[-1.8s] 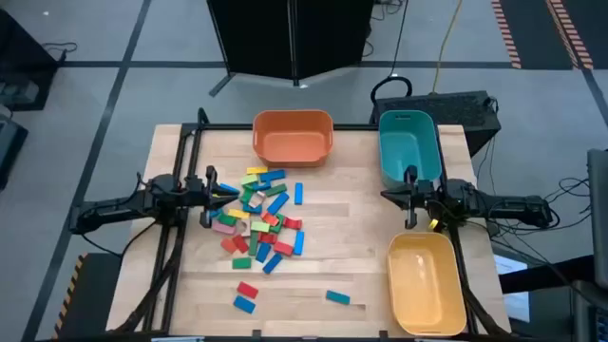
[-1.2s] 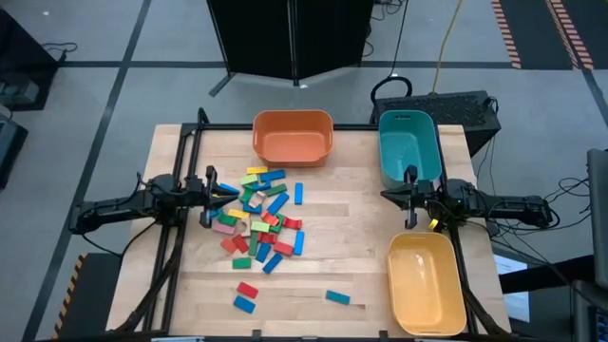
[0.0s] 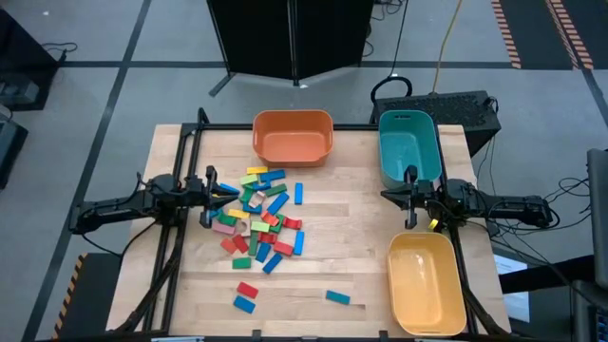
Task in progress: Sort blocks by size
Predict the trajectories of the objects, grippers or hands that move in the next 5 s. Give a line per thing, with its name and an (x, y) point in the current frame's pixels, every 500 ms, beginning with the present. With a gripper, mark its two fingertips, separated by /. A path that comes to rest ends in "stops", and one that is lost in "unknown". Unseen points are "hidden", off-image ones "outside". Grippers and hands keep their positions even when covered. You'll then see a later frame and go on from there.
robot's left gripper: (239, 195)/(238, 199) (239, 191)/(239, 195) (237, 189)/(236, 192) (235, 184)/(234, 188) (233, 175)/(233, 178) (245, 171)/(247, 179) (248, 169)/(252, 177) (247, 167)/(252, 178) (245, 163)/(253, 179) (248, 167)/(253, 184) (243, 171)/(249, 188)
robot's right gripper: (380, 194)/(380, 194) (380, 194)/(380, 194) (383, 191)/(383, 191) (381, 183)/(381, 183) (370, 173)/(370, 172) (346, 166)/(349, 159) (333, 163)/(335, 156) (329, 158)/(333, 151) (328, 149)/(333, 140) (326, 156)/(331, 147) (321, 157)/(325, 147)

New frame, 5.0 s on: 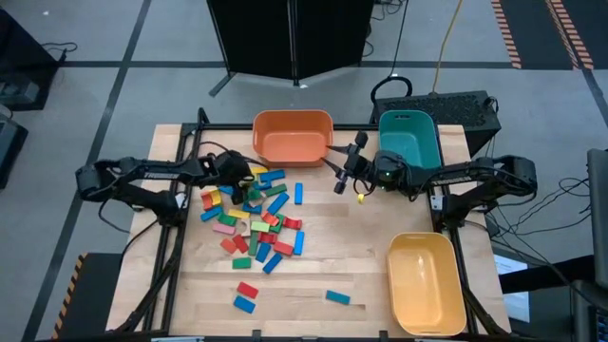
light green block: (249, 180) hidden hidden hidden (250, 177) (252, 170) (255, 161) (264, 145) (273, 141) (279, 138) (281, 142)
robot's left gripper: (243, 171)/(249, 188) (247, 174)/(251, 184) (248, 177)/(252, 186) (248, 175)/(253, 183) (245, 177)/(250, 185) (248, 177)/(251, 182) (251, 161)/(255, 167) (261, 145)/(265, 150) (273, 137)/(277, 142) (275, 139)/(280, 145) (274, 135)/(282, 143)

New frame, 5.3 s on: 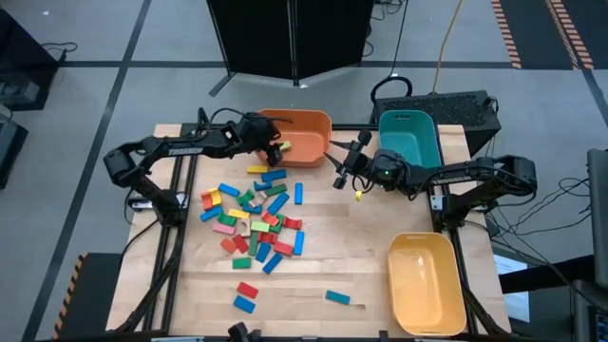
small blue block: (262, 185) (262, 185) (262, 185) (262, 185) (262, 185) (263, 185) (267, 184) (275, 179) (278, 162) (276, 139) (282, 138)
robot's left gripper: (276, 133)/(283, 144) (272, 149)/(277, 162) (266, 173)/(269, 187) (263, 179)/(267, 192) (260, 177)/(264, 189) (263, 183)/(265, 191) (264, 183)/(266, 189) (274, 183)/(275, 189) (281, 166)/(284, 172) (272, 138)/(277, 143) (279, 140)/(283, 145)

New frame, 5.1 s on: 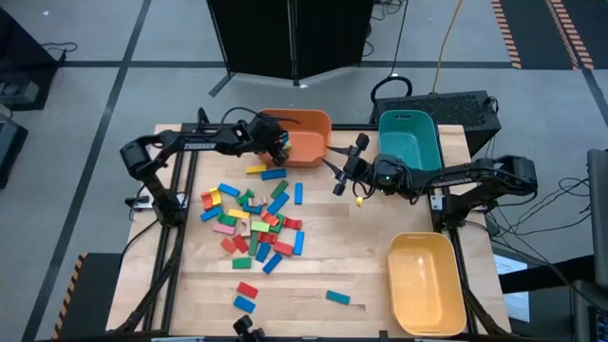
small blue block: (283, 139) (283, 139) (283, 139) (285, 145) (289, 152) stops
robot's left gripper: (280, 140)/(284, 145) (279, 141)/(283, 145) (277, 138)/(282, 144) (275, 130)/(283, 140) (269, 142)/(276, 154) (264, 174)/(269, 186) (267, 187)/(271, 200) (264, 192)/(267, 204) (266, 192)/(269, 205) (266, 192)/(269, 203) (267, 193)/(268, 200)

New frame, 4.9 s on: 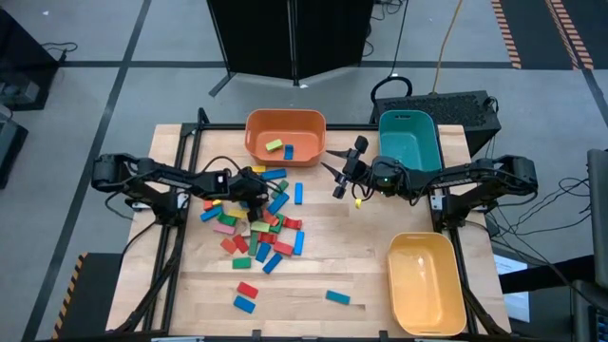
natural wood arch block: hidden hidden hidden (279, 144) (284, 144) (286, 148) (289, 153) stops
robot's left gripper: (266, 193)/(268, 200) (278, 189)/(279, 197) (285, 172)/(288, 179) (282, 137)/(285, 143) (283, 136)/(287, 142) (285, 136)/(289, 145) (284, 137)/(289, 147) (271, 143)/(275, 154) (259, 155)/(264, 165) (253, 173)/(258, 183) (240, 185)/(246, 194)

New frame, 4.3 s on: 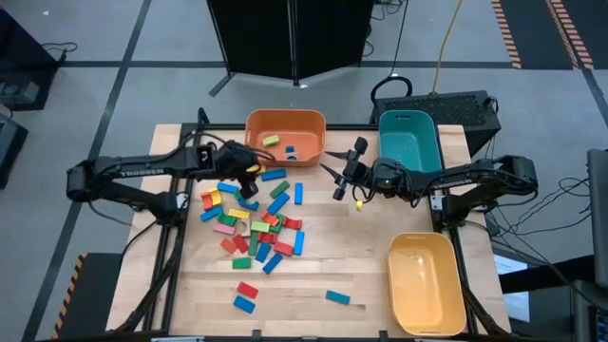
green arch block: (243, 193) hidden hidden hidden hidden hidden hidden hidden (217, 184) stops
long blue block: (227, 188) hidden hidden hidden hidden (201, 167) hidden hidden hidden hidden hidden
robot's left gripper: (254, 165)/(259, 175) (245, 182)/(250, 192) (234, 189)/(240, 198) (235, 192)/(241, 201) (236, 193)/(241, 200) (240, 192)/(243, 196) (245, 179)/(247, 183) (223, 174)/(234, 184) (216, 174)/(229, 183) (218, 176)/(230, 187) (222, 181)/(228, 187)

